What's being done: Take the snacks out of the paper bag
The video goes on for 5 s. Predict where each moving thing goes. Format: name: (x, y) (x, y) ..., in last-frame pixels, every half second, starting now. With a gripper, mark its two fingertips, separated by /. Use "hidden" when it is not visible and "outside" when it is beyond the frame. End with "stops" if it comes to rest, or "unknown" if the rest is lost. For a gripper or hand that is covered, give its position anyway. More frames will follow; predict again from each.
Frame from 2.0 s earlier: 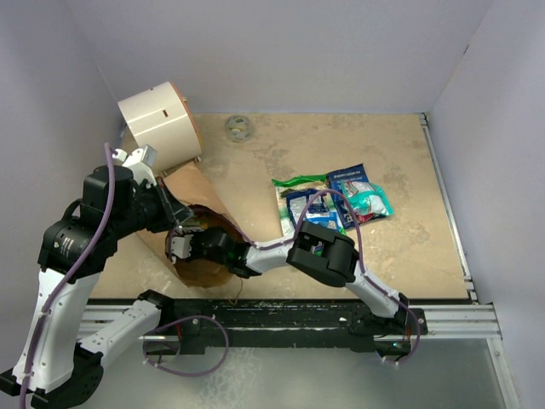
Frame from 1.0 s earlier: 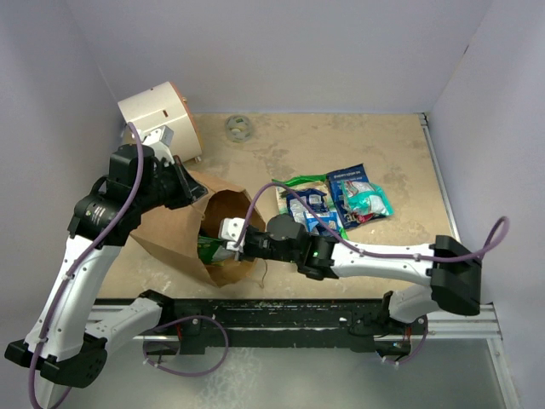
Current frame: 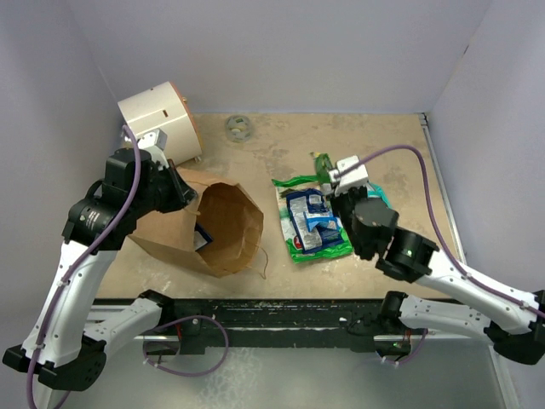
brown paper bag: (198, 223) (195, 228) (188, 236) (189, 234) (192, 233) (194, 229) (192, 230) (186, 237) (187, 233) (183, 233) (188, 223)
green and yellow candy packet: (324, 173) (315, 187) (306, 192) (308, 194) (303, 196) stops
dark blue crisp packet with red lettering: (197, 236) (188, 239) (178, 244) (181, 243) (184, 243) (188, 240) (185, 241) (178, 246) (181, 244) hidden hidden
robot's left gripper: (196, 192)/(196, 192) (187, 199)/(187, 199) (188, 201)/(188, 201) (194, 199)/(194, 199) (205, 196)/(205, 196) (207, 199)/(207, 199) (196, 202)/(196, 202) (197, 201)/(197, 201) (204, 197)/(204, 197) (217, 199)/(217, 199) (216, 206)/(216, 206)
robot's right gripper: (334, 177)/(334, 177) (332, 182)/(332, 182) (314, 188)/(314, 188) (291, 199)/(291, 199) (284, 206)/(293, 199) (277, 221)/(291, 198) (225, 278)/(220, 259) (187, 267)/(184, 248) (189, 273)/(185, 247) (176, 258)/(177, 234) (177, 230)/(178, 226)

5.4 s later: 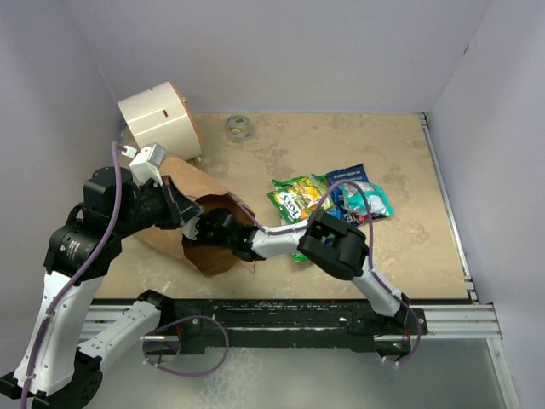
brown paper bag: (192, 215) (198, 218) (204, 222) (206, 223) (205, 222) (204, 221) (203, 222) (202, 216) (199, 216) (199, 220) (200, 223)
dark blue crisp packet with red lettering: hidden hidden (209, 245) (211, 245) (215, 245) (218, 245) (213, 249) (243, 227) (301, 201) (323, 183) (318, 182)
robot's left gripper: (204, 207)/(204, 207) (211, 202)/(211, 202) (218, 195)/(218, 195) (226, 197)/(226, 197) (230, 205)/(230, 205) (227, 209)/(227, 209) (218, 193)/(218, 193) (212, 179)/(212, 179) (205, 180)/(205, 180) (214, 188)/(214, 188) (221, 192)/(221, 192)
robot's right gripper: (190, 227)/(190, 227) (214, 233)/(214, 233) (222, 242)/(222, 242) (232, 262)/(232, 261) (232, 267)/(228, 251) (224, 256)/(224, 256) (235, 255)/(235, 255) (273, 244)/(273, 244) (321, 212)/(321, 212) (339, 198)/(339, 198) (319, 202)/(319, 202)

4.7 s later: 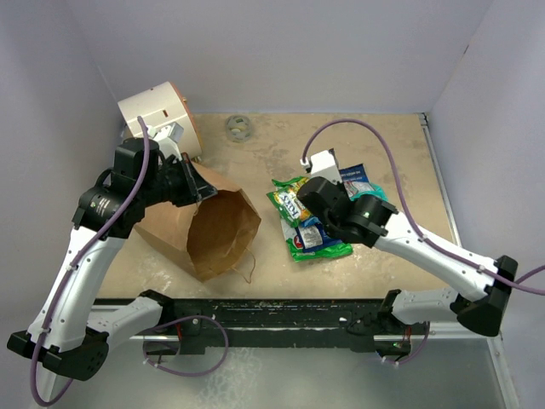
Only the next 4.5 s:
brown paper bag: (199, 222) (200, 224) (201, 225) (200, 230) (198, 243) (202, 243) (250, 218) (246, 211) (222, 219) (222, 219)
dark blue crisp packet with red lettering: (329, 177) (314, 184) (308, 191) (311, 197) (325, 215) stops
robot's left gripper: (216, 190)/(216, 190) (221, 192)/(221, 192) (220, 189)/(220, 189) (214, 189)/(214, 189) (192, 205)/(192, 205) (201, 187)/(201, 187) (234, 160)/(234, 160) (207, 178)/(207, 178) (168, 195)/(192, 180) (143, 212)/(169, 187)
robot's right gripper: (334, 199)/(334, 199) (312, 206)/(312, 206) (302, 221)/(302, 221) (293, 225)/(299, 222) (282, 226)/(302, 216) (273, 199)/(303, 188) (302, 156)/(340, 155) (312, 144)/(352, 144) (309, 150)/(348, 147) (327, 156)/(366, 155)

